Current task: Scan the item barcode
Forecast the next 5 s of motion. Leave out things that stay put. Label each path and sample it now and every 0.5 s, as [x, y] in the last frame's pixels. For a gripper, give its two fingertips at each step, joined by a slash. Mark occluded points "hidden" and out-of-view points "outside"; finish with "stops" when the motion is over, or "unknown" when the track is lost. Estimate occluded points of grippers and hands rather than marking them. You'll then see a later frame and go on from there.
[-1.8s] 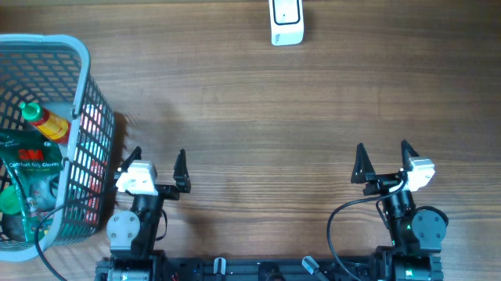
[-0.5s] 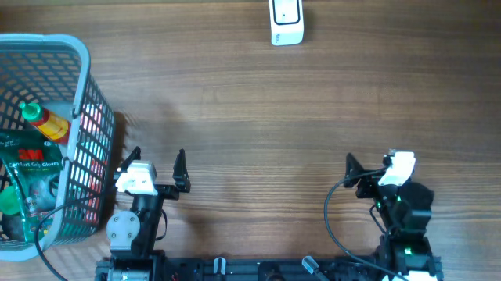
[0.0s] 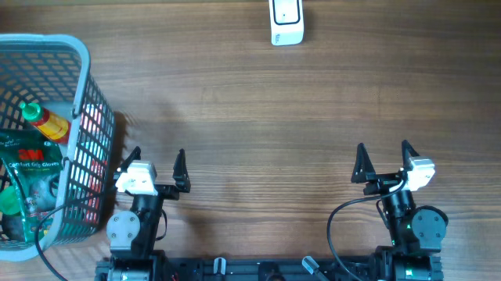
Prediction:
red sauce bottle with green cap: [48, 123] [48, 123] [48, 123] [48, 123] [48, 123] [48, 123] [48, 123] [50, 123] [101, 113] [184, 89] [255, 114]
robot's left gripper: [140, 148]/[181, 151] [140, 148]/[180, 151] [138, 148]/[179, 150] [156, 147]/[196, 159] [136, 110]/[181, 117] [16, 67]/[56, 28] [21, 126]/[33, 86] [38, 125]/[42, 111] outside [136, 70]/[150, 58] [262, 110]/[277, 109]

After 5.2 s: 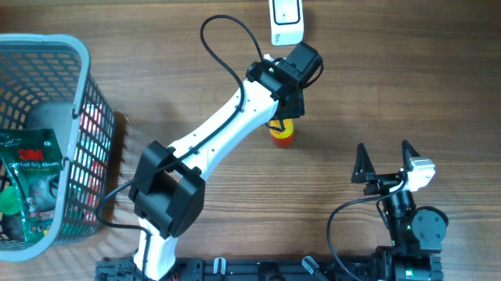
red sauce bottle with green cap: [282, 129] [279, 127] [278, 126] [278, 126] [278, 126] [278, 126] [279, 127] [283, 127] [286, 127] [292, 127] [293, 127]
green 3M gloves package: [33, 184] [33, 184] [33, 184] [33, 184] [33, 184] [19, 158] [43, 132] [137, 135] [232, 138] [253, 133] [253, 131]
robot's left gripper: [274, 110]/[289, 109] [268, 108]/[287, 107] [139, 49]/[192, 29] outside/[2, 132] outside/[28, 139] [30, 150]/[46, 136] outside [152, 43]/[152, 43] [246, 95]/[246, 95] [238, 104]/[269, 84] [28, 83]/[58, 35]

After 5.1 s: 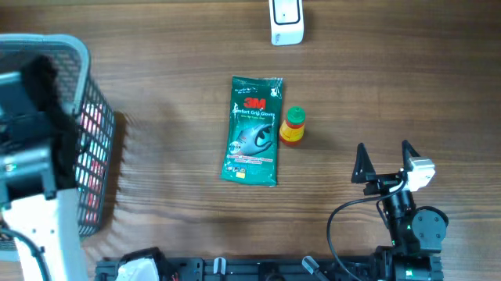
small jar with green lid: hidden [22, 202] hidden hidden [21, 99] [128, 53] [249, 92] [258, 97] [265, 101] stops
robot's left gripper: outside/[13, 67] [22, 210]/outside [30, 216]/[9, 187] [27, 224]/[17, 205] outside [136, 66]/[155, 62] [250, 84]/[272, 89] [237, 80]/[273, 88] [2, 131]/[13, 79] [61, 195]/[61, 154] [76, 198]/[78, 165]

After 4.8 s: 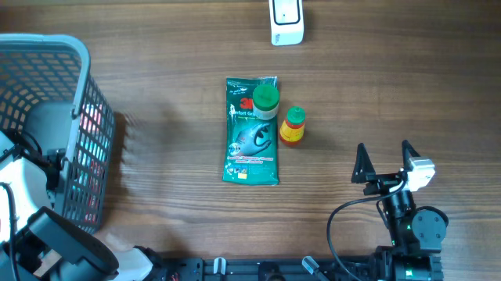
red sauce bottle with green cap: [293, 127] [293, 127] [293, 127] [293, 127] [293, 127] [306, 132] [337, 127] [341, 124] stops
light teal wipes packet: [86, 165] [85, 165] [85, 123] [93, 60] [214, 114] [295, 155] hidden [301, 156] stops
robot's left gripper: [75, 200]/[78, 165] [80, 183]/[81, 175] [27, 146]/[27, 146] [71, 71]/[71, 71] [240, 86]/[240, 86] [287, 132]/[287, 132] [297, 146]/[297, 146] [207, 77]/[252, 63] outside [72, 144]/[70, 106] [89, 144]/[90, 125]

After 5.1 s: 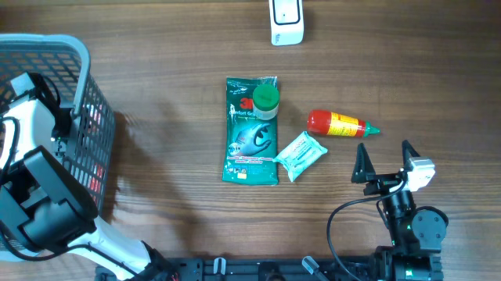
small pink packet: [92, 119] [132, 113] [172, 106] [213, 100] [243, 103] [273, 107] [290, 108] stops
robot's left gripper: [87, 151]/[90, 126] [92, 142]/[96, 116] [48, 129]/[48, 129] [199, 104]/[199, 104] [287, 133]/[291, 134] [291, 111]/[299, 109] [163, 58]/[209, 33] outside [68, 168]/[45, 152] [88, 170]/[88, 170] [92, 177]/[92, 177]

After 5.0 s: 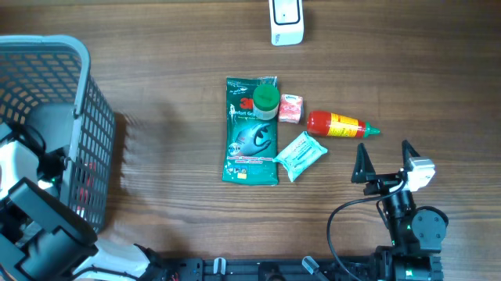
green 3M gloves package: [251, 130] [251, 130] [251, 130] [251, 130] [251, 130] [251, 130] [239, 122] [234, 118] stops
light teal wipes packet: [301, 156] [301, 156] [301, 156] [301, 156] [301, 156] [301, 156] [268, 151] [254, 147] stops
red stick sachet: [85, 187] hidden [77, 199] [61, 164] [152, 90] [301, 126] [339, 165] [341, 172] stops
robot's left gripper: [92, 177]/[92, 177] [40, 168]/[54, 130] [59, 207]/[82, 178] outside [110, 61]/[110, 61] [313, 136]/[313, 136] [299, 152]/[332, 166] [217, 119]/[257, 136] [88, 165]/[140, 146] [54, 209]/[98, 170] [54, 209]/[98, 170]
robot's right gripper: [361, 146]/[401, 143] [361, 146]/[401, 143] [361, 146]/[401, 143] [361, 146]/[401, 143] [361, 146]/[401, 143] [361, 146]/[401, 143] [361, 146]/[401, 143] [361, 146]/[401, 143] [361, 146]/[401, 143] [361, 146]/[401, 143] [356, 148]/[367, 150]

